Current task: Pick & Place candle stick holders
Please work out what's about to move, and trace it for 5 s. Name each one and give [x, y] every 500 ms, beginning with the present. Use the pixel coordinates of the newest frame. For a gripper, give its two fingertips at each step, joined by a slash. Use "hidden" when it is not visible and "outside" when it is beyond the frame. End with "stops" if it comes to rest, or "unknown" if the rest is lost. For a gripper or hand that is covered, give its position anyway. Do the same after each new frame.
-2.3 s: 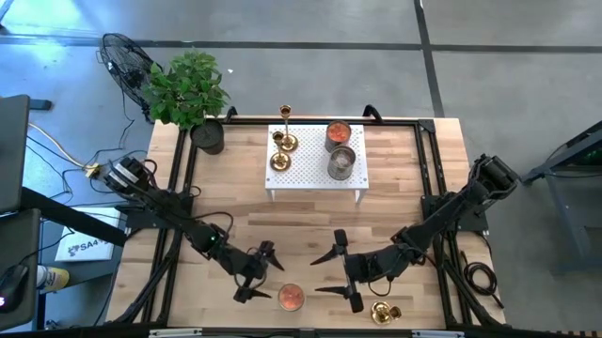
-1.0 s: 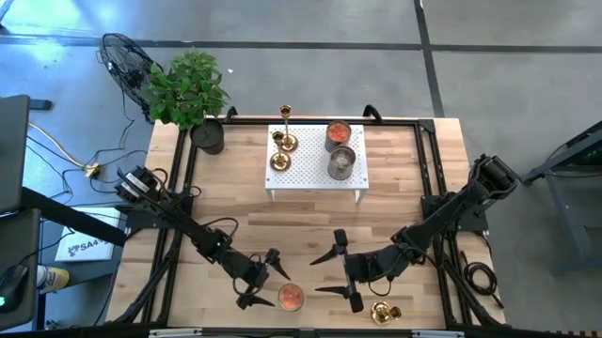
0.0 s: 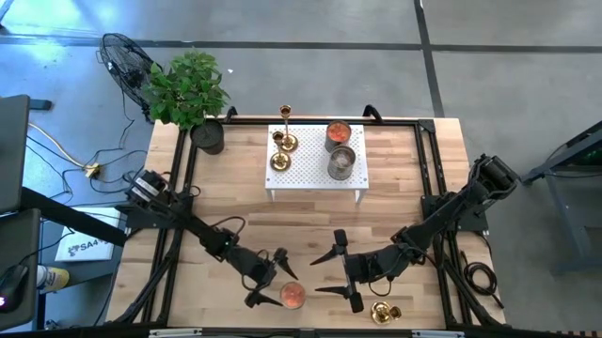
red candle in glass holder: [293, 295] [293, 296] [291, 300] [291, 301] [291, 303] [291, 306] [291, 314] [293, 308] [294, 299] [296, 294] [296, 294]
robot's left gripper: [297, 280]/[282, 305] [297, 283]/[281, 308] [295, 288]/[277, 312] [295, 287]/[279, 310] [298, 295]/[280, 318] [299, 297]/[281, 320] [301, 309]/[283, 328] [300, 306]/[283, 324] [303, 288]/[289, 310] stops
robot's right gripper: [316, 289]/[311, 266] [316, 289]/[311, 266] [316, 289]/[311, 266] [316, 289]/[311, 266] [316, 289]/[311, 266] [316, 289]/[311, 266] [316, 289]/[311, 266] [316, 289]/[311, 266] [322, 284]/[322, 261] [333, 302]/[330, 278] [336, 313]/[330, 289]

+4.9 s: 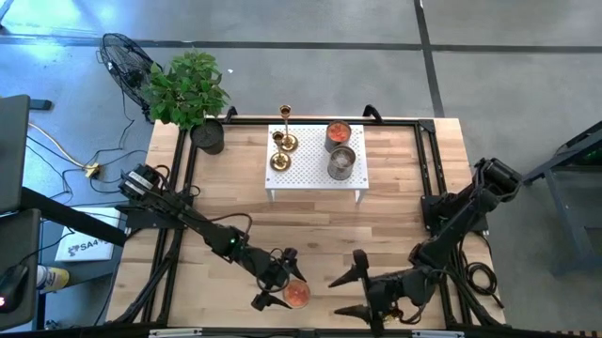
red candle in glass holder: [296, 294] [296, 294] [296, 294] [296, 294] [296, 294] [296, 294] [297, 294] [309, 293] [317, 289] [321, 288] [322, 287]
robot's left gripper: [305, 285]/[291, 308] [305, 285]/[292, 308] [305, 285]/[292, 308] [305, 284]/[292, 308] [305, 284]/[292, 308] [305, 285]/[292, 308] [305, 285]/[292, 308] [319, 282]/[306, 308] [324, 274]/[312, 302] [332, 275]/[320, 305] [332, 276]/[319, 305]
robot's right gripper: [335, 312]/[330, 288] [336, 313]/[330, 289] [336, 313]/[330, 292] [341, 324]/[332, 302] [338, 318]/[331, 295] [330, 290]/[333, 256] [332, 287]/[338, 253] [332, 287]/[338, 254] [344, 292]/[351, 258] [349, 294]/[355, 261] [331, 295]/[331, 262]

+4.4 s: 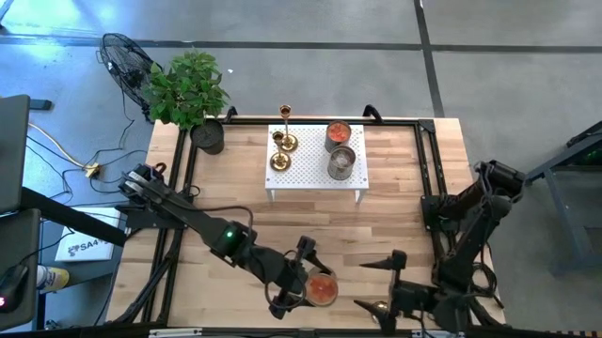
red candle in glass holder: [321, 288] [322, 287] [323, 286] [321, 289] [321, 289] [321, 290] [320, 290] [321, 292] [320, 286] [343, 237] [373, 179]
robot's left gripper: [331, 275]/[318, 304] [332, 275]/[319, 304] [332, 274]/[319, 304] [332, 275]/[319, 304] [332, 275]/[319, 304] [332, 276]/[318, 304] [331, 275]/[318, 304] [333, 274]/[319, 306] [323, 270]/[307, 308] [295, 252]/[280, 291] [281, 228]/[271, 263]
robot's right gripper: [354, 299]/[360, 265] [333, 293]/[335, 259] [328, 303]/[325, 268] [324, 307]/[316, 273] [321, 305]/[312, 271] [322, 308]/[311, 276] [322, 308]/[310, 278] [323, 310]/[310, 280] [319, 302]/[309, 272] [336, 253]/[335, 221] [364, 194]/[370, 167]

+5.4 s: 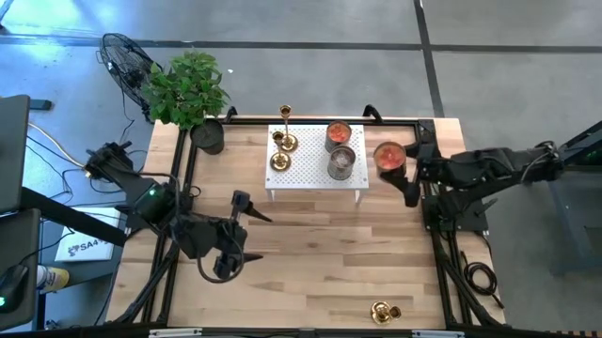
red candle in glass holder: [389, 161] [390, 152] [374, 154] [367, 152] [359, 150] stops
robot's right gripper: [380, 175]/[388, 152] [381, 164]/[392, 144] [367, 165]/[376, 146] [359, 162]/[368, 145] [351, 162]/[358, 145] stops

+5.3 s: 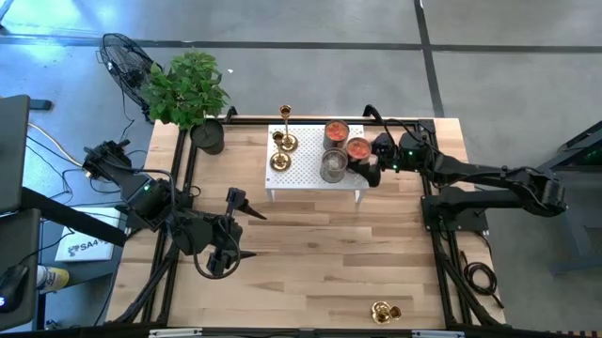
robot's left gripper: [267, 219]/[257, 253] [267, 219]/[257, 253] [266, 223]/[256, 257] [266, 223]/[256, 257] [267, 222]/[256, 256] [267, 222]/[256, 256] [267, 222]/[256, 256] [271, 232]/[260, 265] [302, 237]/[297, 272] [317, 226]/[322, 260] [331, 240]/[337, 272]
robot's right gripper: [347, 165]/[354, 148] [347, 166]/[353, 149] [347, 164]/[353, 148] [345, 169]/[350, 149] [345, 168]/[349, 146] [346, 165]/[348, 141] [353, 173]/[352, 144] [367, 223]/[356, 193] [401, 263]/[378, 240] [409, 275]/[388, 251] [428, 289]/[405, 264]

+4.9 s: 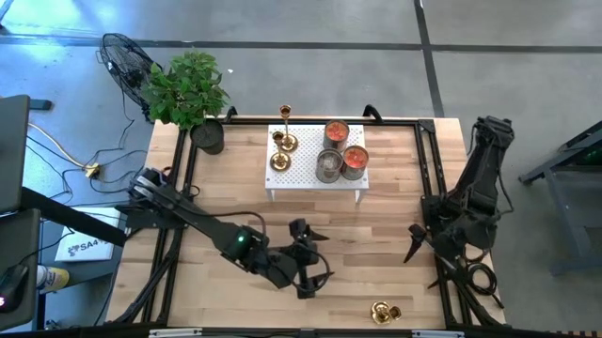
robot's right gripper: [428, 288]/[405, 264] [433, 299]/[409, 275] [434, 303]/[409, 279] [420, 302]/[399, 276] [407, 312]/[389, 285] [402, 321]/[384, 295] [399, 324]/[380, 298] [399, 328]/[379, 302] [393, 331]/[375, 305] [388, 326]/[374, 306] [385, 321]/[379, 313]

